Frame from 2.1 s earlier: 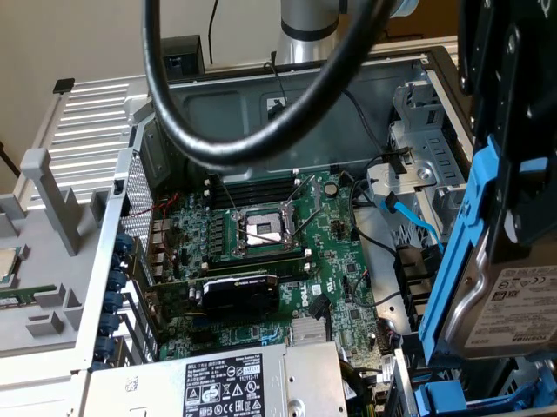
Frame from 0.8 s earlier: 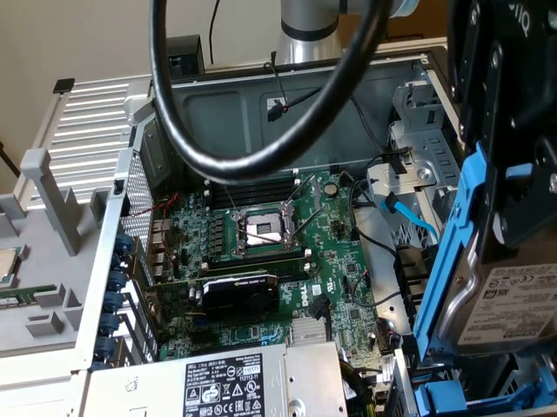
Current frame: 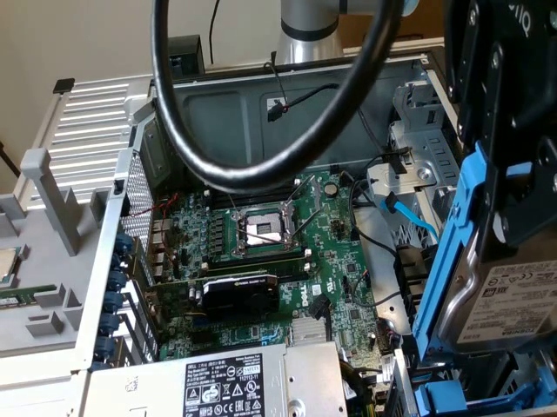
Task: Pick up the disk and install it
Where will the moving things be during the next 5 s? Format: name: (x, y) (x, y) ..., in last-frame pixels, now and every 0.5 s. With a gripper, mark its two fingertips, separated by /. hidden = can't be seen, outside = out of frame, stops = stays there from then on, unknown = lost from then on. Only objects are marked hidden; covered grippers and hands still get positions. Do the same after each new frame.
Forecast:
hard disk in blue caddy: (507, 263) (506, 263) (505, 263) (504, 264) (504, 267) (503, 270) (503, 272) stops
black two-finger gripper: (522, 244)/(513, 227) (522, 244)/(513, 227) (522, 244)/(513, 227) (522, 246)/(513, 228) (521, 250)/(512, 233) (520, 254)/(512, 237) (520, 257)/(511, 240) (519, 259)/(510, 242) stops

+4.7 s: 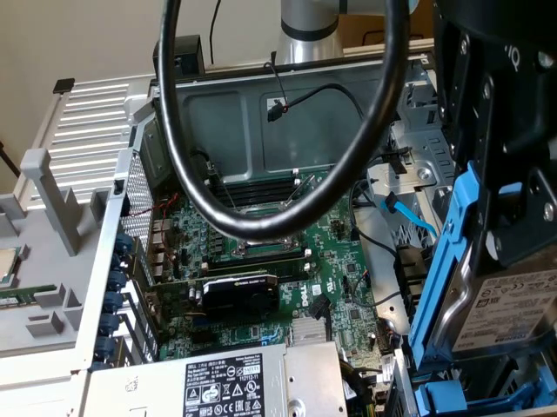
hard disk in blue caddy: (502, 275) (502, 275) (502, 275) (500, 275) (499, 276) (498, 276) (498, 276) (497, 277) (494, 281) (492, 288) (490, 294)
black two-finger gripper: (518, 262)/(509, 244) (518, 262)/(509, 244) (517, 262)/(508, 245) (515, 263)/(507, 246) (513, 264)/(505, 247) (512, 265)/(503, 248) (511, 265)/(502, 248) (510, 266)/(501, 249) (507, 273)/(499, 255) (504, 281)/(496, 263) (501, 289)/(494, 272)

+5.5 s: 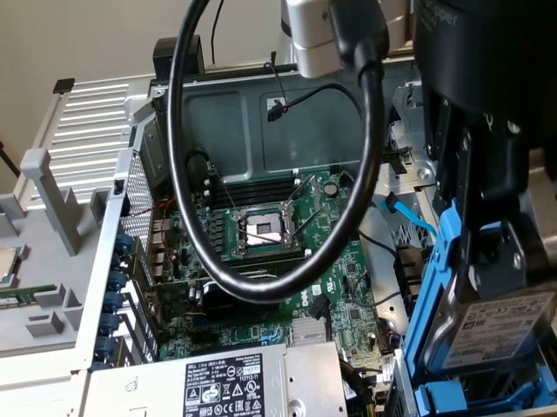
hard disk in blue caddy: (488, 301) (487, 303) (486, 306) (485, 308) (484, 311) stops
black two-finger gripper: (499, 296)/(491, 280) (497, 299)/(490, 283) (496, 302)/(488, 286) (495, 305)/(487, 289) (493, 308)/(486, 292) (492, 310)/(485, 294) (491, 310)/(484, 294) stops

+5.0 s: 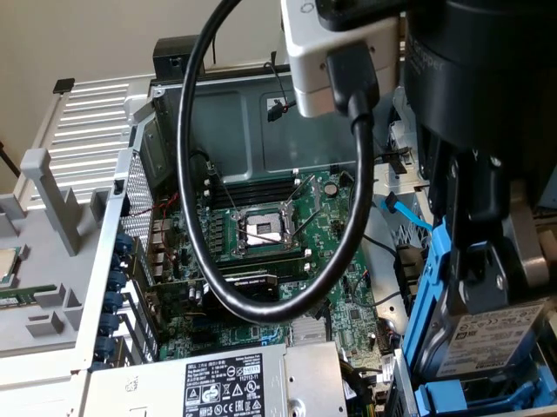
hard disk in blue caddy: (480, 313) (478, 315) (477, 318) (476, 320) (475, 323) (472, 336) (467, 352) (462, 368) (458, 384) (456, 391) (456, 391)
black two-finger gripper: (486, 310)/(480, 295) (485, 313)/(478, 298) (484, 316)/(477, 301) (483, 319)/(476, 304) (482, 323)/(475, 307) (482, 325)/(473, 303) (483, 327)/(471, 298) (484, 330)/(469, 292) (485, 332)/(467, 287) stops

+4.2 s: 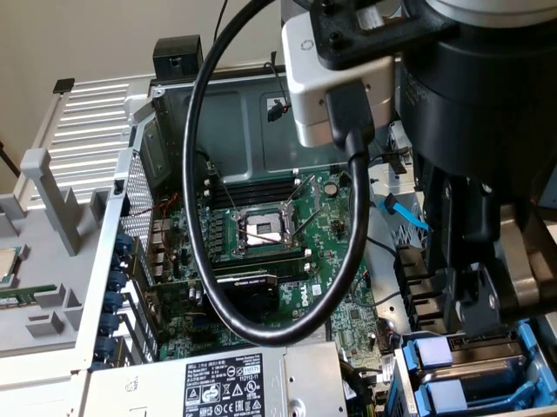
black two-finger gripper: (486, 333)/(466, 285) (488, 332)/(467, 285) (490, 332)/(469, 284) (492, 332)/(471, 284) (494, 331)/(473, 283) (496, 331)/(475, 283) (499, 330)/(477, 282) (502, 329)/(480, 282) (506, 328)/(484, 280) (512, 325)/(489, 277) (523, 323)/(498, 275)

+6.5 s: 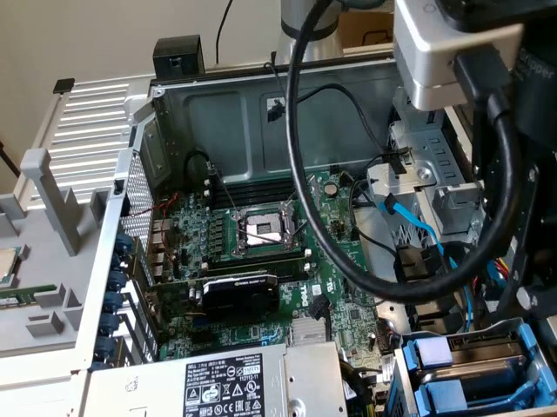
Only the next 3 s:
black two-finger gripper: (555, 315)/(526, 267) (555, 310)/(526, 262) (555, 305)/(527, 257) (555, 302)/(528, 255) (555, 301)/(532, 253) (555, 299)/(534, 251) (555, 298)/(536, 250)

